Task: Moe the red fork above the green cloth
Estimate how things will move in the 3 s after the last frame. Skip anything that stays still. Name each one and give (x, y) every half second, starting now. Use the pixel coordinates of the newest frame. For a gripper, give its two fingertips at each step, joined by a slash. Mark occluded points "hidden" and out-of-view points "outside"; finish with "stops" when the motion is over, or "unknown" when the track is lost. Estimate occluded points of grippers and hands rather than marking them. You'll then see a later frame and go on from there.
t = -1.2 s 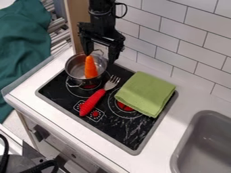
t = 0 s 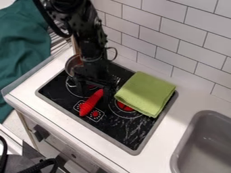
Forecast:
red-handled fork: (99, 96) (100, 96) (98, 97) (103, 90) (125, 76) (135, 76) (137, 81)
black robot gripper: (83, 95)/(106, 103) (86, 98)/(103, 104) (87, 101)/(99, 105) (92, 92)/(104, 98) (115, 80)/(126, 86) (125, 81)/(135, 87) (127, 87)/(137, 94)

